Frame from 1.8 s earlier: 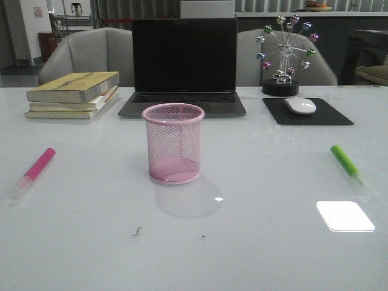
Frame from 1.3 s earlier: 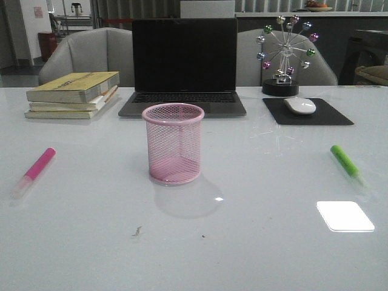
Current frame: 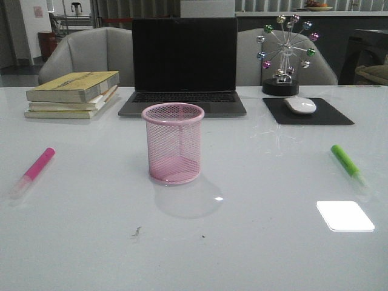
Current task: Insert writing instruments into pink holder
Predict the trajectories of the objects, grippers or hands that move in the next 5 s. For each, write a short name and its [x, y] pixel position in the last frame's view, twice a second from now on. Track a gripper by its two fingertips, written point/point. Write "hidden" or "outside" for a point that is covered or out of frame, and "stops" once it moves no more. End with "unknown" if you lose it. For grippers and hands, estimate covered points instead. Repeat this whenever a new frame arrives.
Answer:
robot's right gripper: outside outside outside outside outside outside [365, 101]/outside [339, 146]/[368, 147] [331, 167]/[358, 168] [332, 170]/[353, 170] [335, 168]/[351, 168]

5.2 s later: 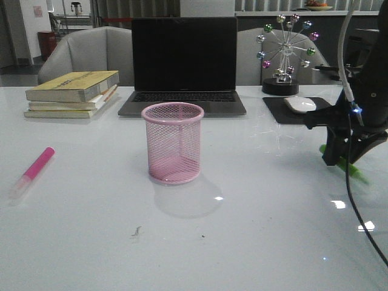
green highlighter pen: [345, 165] [281, 33] [205, 54] [162, 82] [171, 114] [176, 133] stops
robot's left gripper: outside outside outside outside outside outside outside outside outside outside/[5, 38] [19, 83]/[49, 83]
robot's right gripper: [326, 160]/[342, 160] [262, 20]/[277, 20] [175, 3]/[192, 3] [147, 58]/[163, 57] [142, 67]/[168, 64] [166, 32]/[193, 27] [303, 11]/[328, 10] outside outside outside outside

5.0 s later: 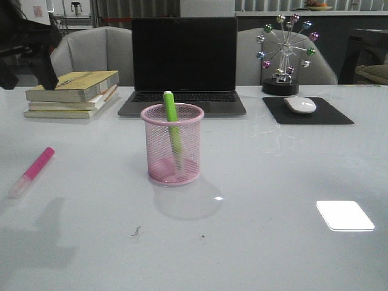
pink highlighter pen: [33, 172] [33, 172] [33, 172] [33, 172] [33, 172] [32, 172] [26, 173] [56, 99] [136, 41] [183, 43] [190, 73]
robot's left gripper: [19, 85]/[50, 84] [26, 133]/[56, 132] [24, 152]/[54, 152] [30, 152]/[60, 153] [31, 162]/[60, 162] [38, 165]/[57, 165] [41, 165]/[53, 165] [69, 86]/[80, 86] [145, 8]/[157, 6] [198, 13]/[210, 10] [188, 44]/[200, 41]

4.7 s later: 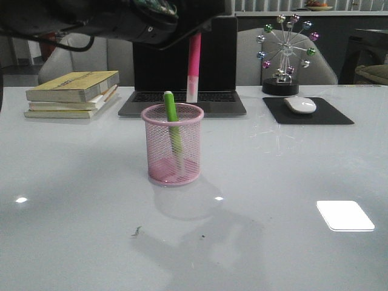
green highlighter pen: [175, 133] [172, 134] [169, 134] stops
pink highlighter pen: [194, 59] [187, 83] [181, 106] [174, 129] stops
robot's left gripper: [195, 29]/[207, 26] [187, 40]/[200, 37] [183, 52]/[203, 48] [162, 32]/[186, 30] outside outside outside outside stops

